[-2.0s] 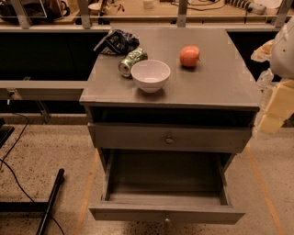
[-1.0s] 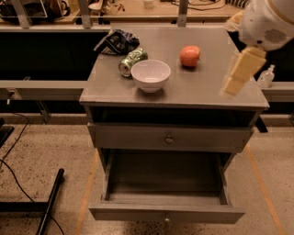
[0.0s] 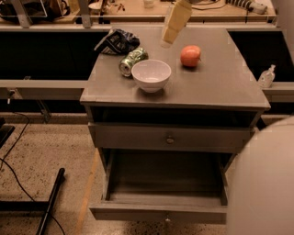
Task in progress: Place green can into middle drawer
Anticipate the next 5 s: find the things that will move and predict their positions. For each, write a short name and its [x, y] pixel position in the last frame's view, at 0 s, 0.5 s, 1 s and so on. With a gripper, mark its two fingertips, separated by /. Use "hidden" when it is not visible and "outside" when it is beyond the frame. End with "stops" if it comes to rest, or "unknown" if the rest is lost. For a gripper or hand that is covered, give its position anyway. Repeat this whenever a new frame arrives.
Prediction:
robot gripper with tan fingers: [165, 45]/[179, 0] [139, 43]/[157, 4] [119, 43]/[140, 9] [116, 52]/[137, 19] [116, 56]/[138, 22] [115, 64]/[140, 31] [116, 71]/[142, 39] [117, 72]/[142, 43] [119, 72]/[142, 48] [120, 73]/[142, 51] [120, 73]/[141, 52]

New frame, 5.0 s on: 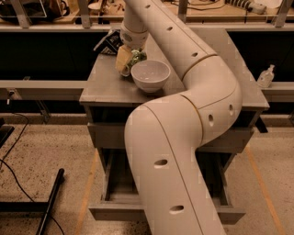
green can: [133, 61] [126, 50] [118, 42] [118, 43] [119, 45] [115, 51] [111, 58] [122, 68] [145, 83] [165, 99] [181, 116]
robot gripper with tan fingers: [120, 73]/[141, 52] [114, 61]/[136, 40] [107, 54]/[128, 31] [106, 55]/[129, 32] [106, 56]/[132, 34] [100, 62]/[129, 41] [94, 68]/[126, 47] [104, 78]/[141, 56] [123, 93]/[166, 69] [141, 108]/[187, 84] [157, 127]/[202, 100]

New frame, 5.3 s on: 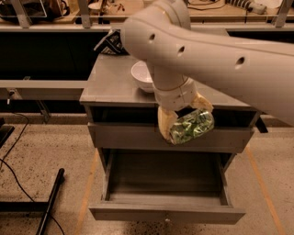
green can: [192, 127] [198, 134] [202, 140] [205, 149] [206, 156] [206, 168] [204, 176] [202, 178] [198, 183] [196, 182] [194, 180]
robot gripper with tan fingers: [167, 139]/[212, 112] [172, 142]/[220, 120] [176, 146]/[225, 131] [182, 147]/[229, 146] [183, 152]/[230, 155] [183, 163]/[229, 166] [183, 171]/[228, 174] [181, 172]/[225, 176] [178, 176]/[220, 182] [178, 174]/[217, 183] [176, 171]/[215, 182]

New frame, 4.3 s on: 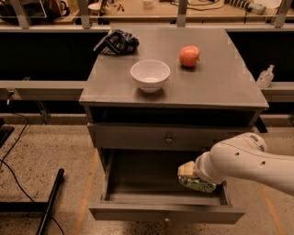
green can: [197, 183] [195, 181] [198, 179] [197, 179] [195, 180] [193, 181] [191, 183] [189, 185] [187, 185] [185, 185] [183, 185]
robot gripper with tan fingers: [179, 175]/[218, 184] [177, 172]/[215, 182] [182, 169]/[216, 184] [183, 169]/[213, 184] [183, 170]/[210, 184] [181, 172]/[207, 186] [180, 173]/[204, 188] [178, 175]/[203, 190] [176, 175]/[201, 191] [174, 176]/[199, 191] [172, 176]/[197, 191]

